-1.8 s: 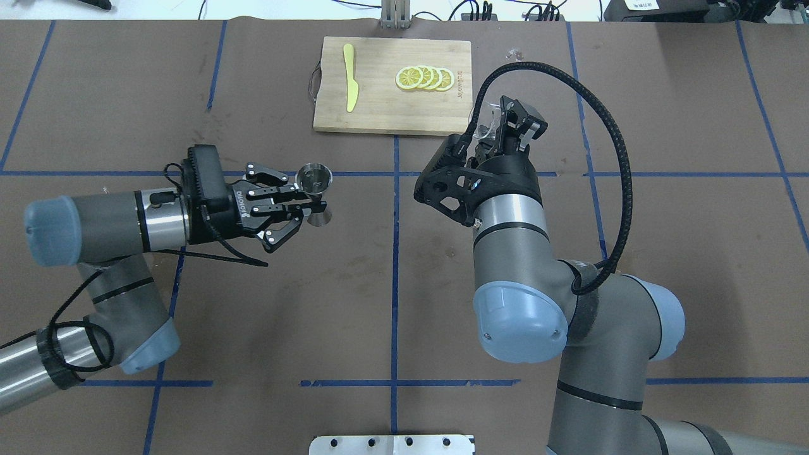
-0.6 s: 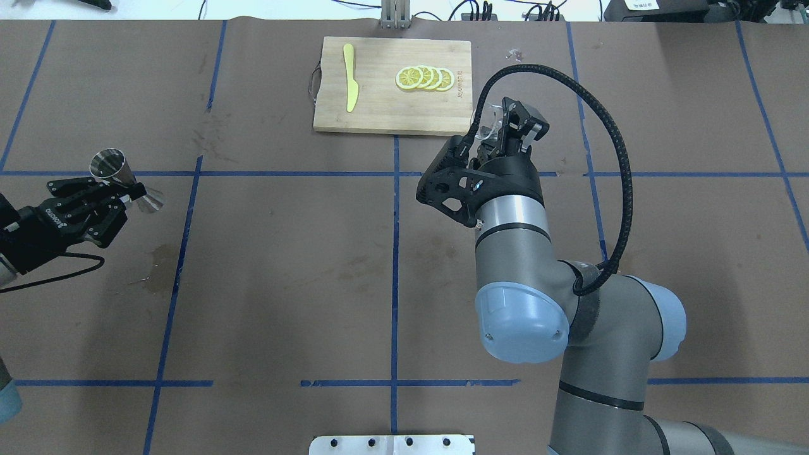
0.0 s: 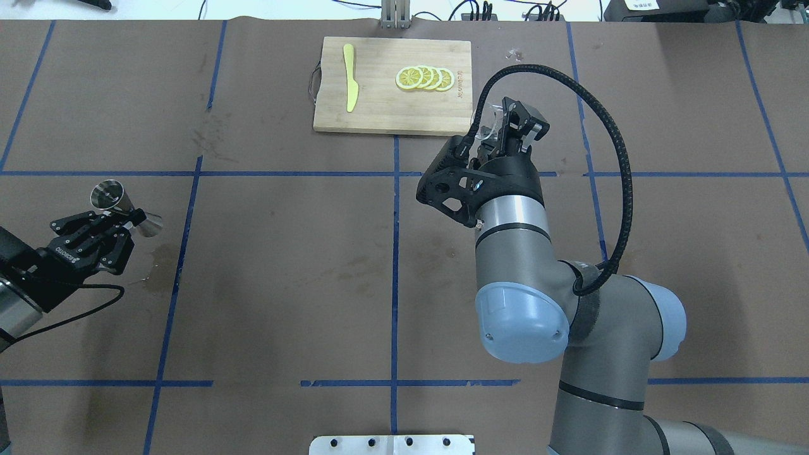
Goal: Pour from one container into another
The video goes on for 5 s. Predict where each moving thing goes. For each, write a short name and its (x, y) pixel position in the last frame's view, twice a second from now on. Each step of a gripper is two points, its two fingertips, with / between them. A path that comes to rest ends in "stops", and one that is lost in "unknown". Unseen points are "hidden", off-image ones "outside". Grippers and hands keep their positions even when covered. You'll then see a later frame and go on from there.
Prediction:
steel jigger: (126, 207) (128, 225) (133, 241) (133, 251) (133, 254) (137, 255) (142, 257) stops
robot's left gripper: (133, 212)/(142, 217) (132, 226)/(143, 230) (137, 239)/(147, 242) (137, 250)/(146, 252) (136, 251)/(146, 254) (144, 254)/(154, 256) (148, 256)/(158, 259) (147, 256)/(158, 259) (141, 255)/(162, 261) (117, 248)/(161, 257) (109, 237)/(153, 245)

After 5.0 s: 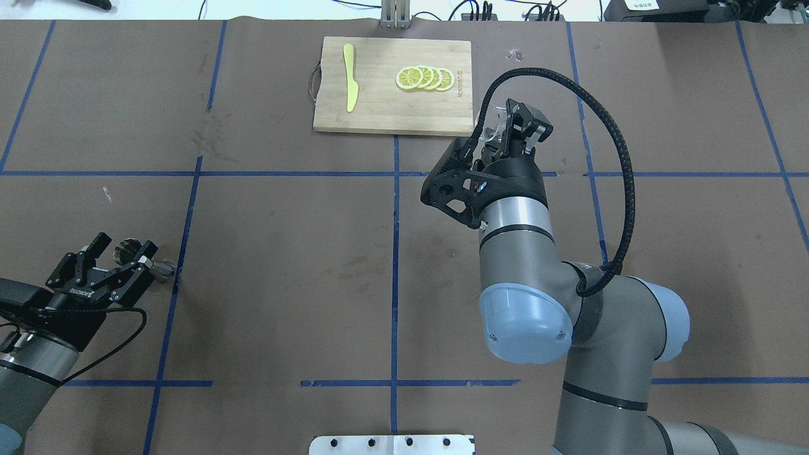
small clear glass beaker: (496, 126) (496, 126) (496, 126) (496, 126) (496, 126) (496, 126) (495, 126) (493, 124) (492, 122) (510, 125) (545, 146)
robot's left gripper: (108, 236)/(152, 244) (108, 220)/(152, 237) (92, 168)/(135, 198) (40, 112)/(81, 146) outside/(41, 96) outside outside outside outside outside outside
robot's right gripper: (493, 129)/(512, 104) (493, 129)/(512, 104) (492, 129)/(512, 104) (492, 128)/(511, 103) (493, 129)/(512, 103) (493, 129)/(513, 104) (493, 129)/(512, 104) (492, 127)/(511, 102) (486, 124)/(508, 99) (504, 127)/(530, 104) (535, 151)/(566, 135)

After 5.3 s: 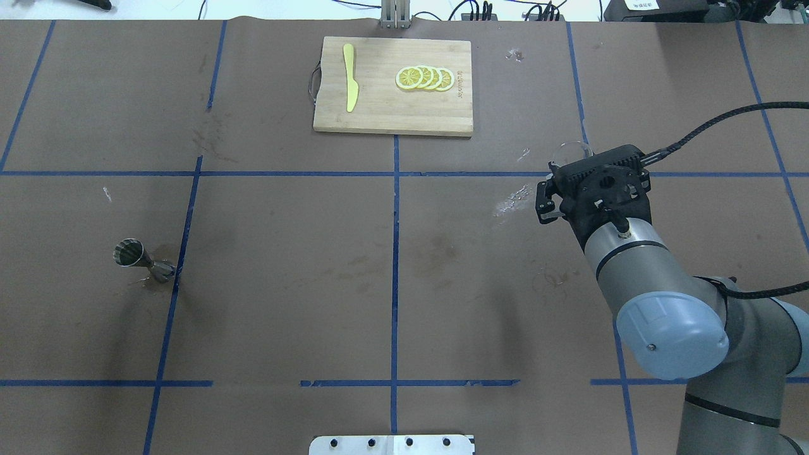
small clear glass beaker: (570, 162) (587, 188) (604, 214) (613, 235) (618, 247) (630, 256) (629, 262) (630, 266) stops
robot's right gripper: (555, 166)/(586, 155) (586, 185)/(615, 179) (595, 202)/(623, 200) (595, 224)/(621, 223) (597, 237)/(623, 236) (612, 247)/(638, 245) (612, 253)/(637, 252) (610, 257)/(635, 255) (601, 261)/(642, 258) stops

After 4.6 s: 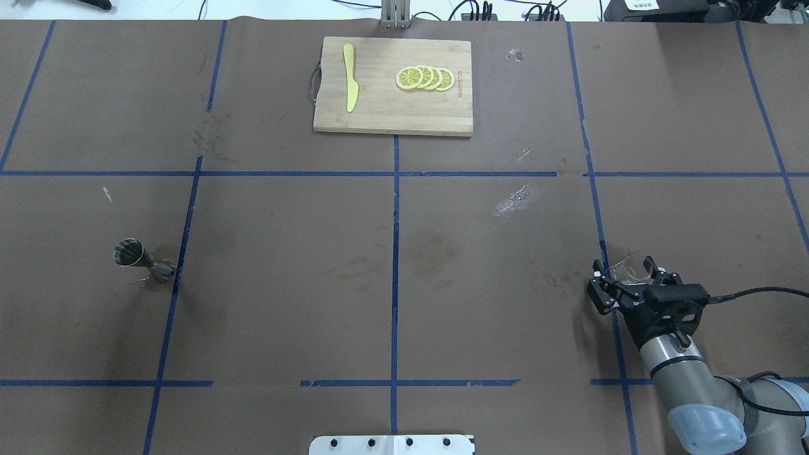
robot's right gripper: (597, 262)/(644, 259) (598, 261)/(645, 258) (609, 253)/(658, 249) (621, 221)/(673, 215) (667, 195)/(718, 185) (786, 181)/outside outside outside outside outside outside

